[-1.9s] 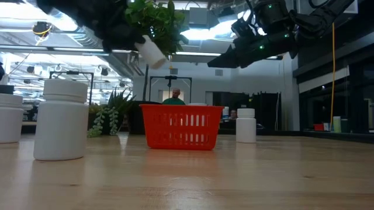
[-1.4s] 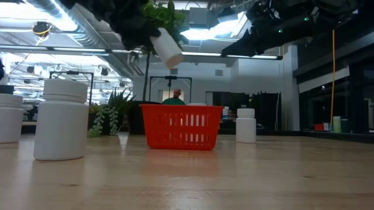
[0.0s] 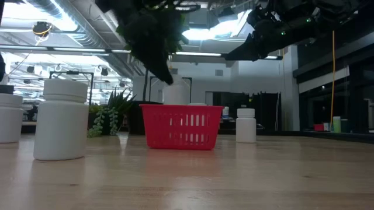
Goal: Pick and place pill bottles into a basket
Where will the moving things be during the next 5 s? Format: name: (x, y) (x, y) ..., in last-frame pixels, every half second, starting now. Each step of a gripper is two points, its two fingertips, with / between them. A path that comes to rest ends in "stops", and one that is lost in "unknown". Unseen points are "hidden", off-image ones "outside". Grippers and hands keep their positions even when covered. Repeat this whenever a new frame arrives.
white pill bottle: (174, 95) (171, 114) (171, 118) (172, 120) (173, 123) stops
robot's left gripper: (172, 87)/(171, 85) (170, 107)/(169, 106) (171, 106)/(170, 106) (173, 110)/(172, 110) (174, 109)/(172, 110) (174, 108)/(173, 110) (174, 108)/(173, 109) (179, 91)/(176, 91) (155, 65)/(152, 63) (141, 73)/(139, 72) (129, 70)/(129, 70)
robot's right gripper: (225, 58)/(225, 58) (225, 58)/(225, 58) (225, 58)/(225, 58) (225, 58)/(225, 58) (226, 59)/(225, 59) (226, 60)/(226, 60) (226, 61)/(226, 61) (227, 62)/(227, 62) (227, 64)/(227, 64) (223, 79)/(223, 79) (213, 82)/(213, 82)

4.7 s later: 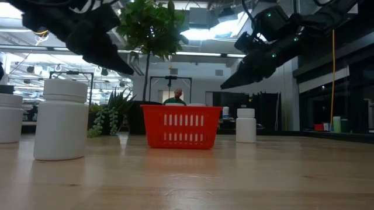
robot's left gripper: (133, 73)/(132, 72) (129, 73)/(129, 73) (135, 71)/(135, 71) (137, 79)/(137, 79) stops
robot's right gripper: (220, 87)/(220, 87) (213, 83)/(213, 83) (203, 96)/(203, 97) (204, 97)/(206, 98) (201, 108)/(205, 109) (197, 112)/(202, 112) (196, 111)/(201, 112) (197, 115)/(202, 116) (194, 115)/(199, 115) stops

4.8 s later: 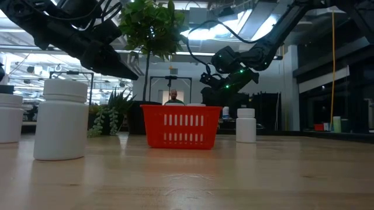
white pill bottle: hidden hidden (199, 107) (205, 96) (212, 77) (211, 60) (206, 60) (201, 86) (198, 112) (198, 118) (198, 122)
robot's left gripper: (138, 78)/(138, 78) (138, 78)/(138, 78) (138, 78)/(138, 78) (138, 78)/(138, 78) (138, 78)/(138, 78) (140, 76)/(140, 76) (143, 69)/(143, 69) stops
robot's right gripper: (195, 115)/(198, 115) (196, 116)/(198, 116) (197, 108)/(199, 108) (205, 83)/(205, 84) (214, 65)/(213, 69) (214, 44)/(211, 50) (211, 38)/(207, 45) (196, 69)/(195, 73) (196, 97)/(195, 98) (197, 99)/(195, 100) (198, 106)/(196, 106)

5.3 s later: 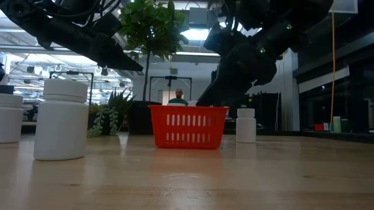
robot's left gripper: (143, 69)/(143, 69) (143, 69)/(143, 69) (143, 69)/(143, 69) (143, 69)/(143, 69) (143, 68)/(143, 68) (144, 59)/(138, 57) (144, 44)/(134, 35) (126, 32)/(108, 11) (101, 38)/(65, 9) (84, 79)/(48, 66) (84, 98)/(55, 91)
robot's right gripper: (197, 106)/(195, 106) (197, 107)/(196, 106) (198, 103)/(196, 103) (199, 104)/(196, 104) (202, 68)/(198, 72) (208, 68)/(207, 70) (219, 57)/(219, 57) (219, 63)/(219, 63) stops

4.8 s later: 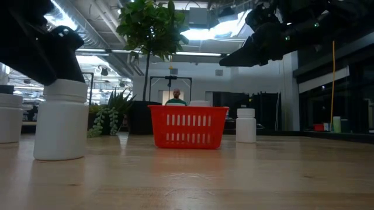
white pill bottle: (61, 120) (64, 120) (66, 120) (68, 120) (67, 83) (87, 46) (119, 59) (151, 71) (171, 85) (171, 96) (172, 107)
robot's left gripper: (85, 93)/(55, 85) (86, 103)/(60, 97) (81, 105)/(60, 102) (80, 103)/(62, 102) (79, 71)/(58, 65) (93, 38)/(78, 30) (122, 49)/(112, 41) (155, 64)/(151, 57) (172, 73)/(169, 69) (171, 90)/(168, 89) (173, 96)/(170, 96)
robot's right gripper: (219, 63)/(219, 63) (219, 63)/(219, 63) (219, 63)/(219, 63) (219, 64)/(219, 64) (221, 67)/(221, 67) (221, 56)/(221, 56) (225, 50)/(225, 50) (225, 51)/(225, 51) (227, 55)/(227, 56) stops

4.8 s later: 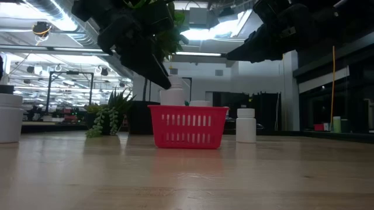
white pill bottle: (172, 100) (173, 118) (173, 120) (173, 123) stops
robot's left gripper: (173, 89)/(169, 88) (174, 105)/(171, 105) (175, 104)/(171, 105) (175, 104)/(172, 105) (181, 94)/(178, 96) (159, 66)/(153, 64) (116, 63)/(116, 63) (102, 63)/(102, 63) (109, 68)/(109, 68) (114, 68)/(114, 68) (117, 67)/(117, 66)
robot's right gripper: (227, 56)/(227, 56) (227, 56)/(227, 56) (227, 56)/(227, 56) (227, 56)/(227, 56) (227, 56)/(227, 56) (232, 67)/(232, 67) (240, 59)/(240, 59) (255, 80)/(252, 83) (257, 94)/(254, 98) (249, 114)/(251, 113) (242, 116)/(244, 115)

